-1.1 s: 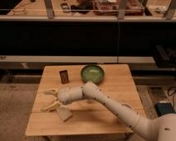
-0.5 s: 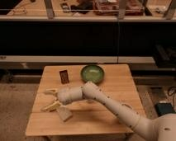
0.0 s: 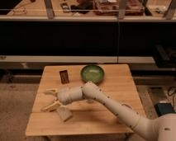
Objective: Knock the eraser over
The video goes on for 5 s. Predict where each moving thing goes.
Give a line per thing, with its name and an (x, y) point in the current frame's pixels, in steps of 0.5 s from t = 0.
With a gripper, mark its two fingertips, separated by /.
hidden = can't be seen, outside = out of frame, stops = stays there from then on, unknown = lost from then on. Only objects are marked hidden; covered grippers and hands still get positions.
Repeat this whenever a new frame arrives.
robot's right gripper: (42, 108)/(44, 91) (42, 108)/(44, 91) (42, 108)/(44, 91) (43, 106)/(46, 89) (45, 90)/(47, 71) (54, 68)/(55, 54) (55, 67)/(56, 54) (65, 66)/(65, 55) (69, 59)/(69, 49) (71, 63)/(71, 54) (71, 65)/(70, 56)

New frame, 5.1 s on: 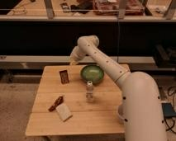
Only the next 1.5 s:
robot's right gripper: (71, 66)/(70, 56) (71, 61)/(71, 57) (69, 60)/(69, 59) (65, 65)/(65, 64)

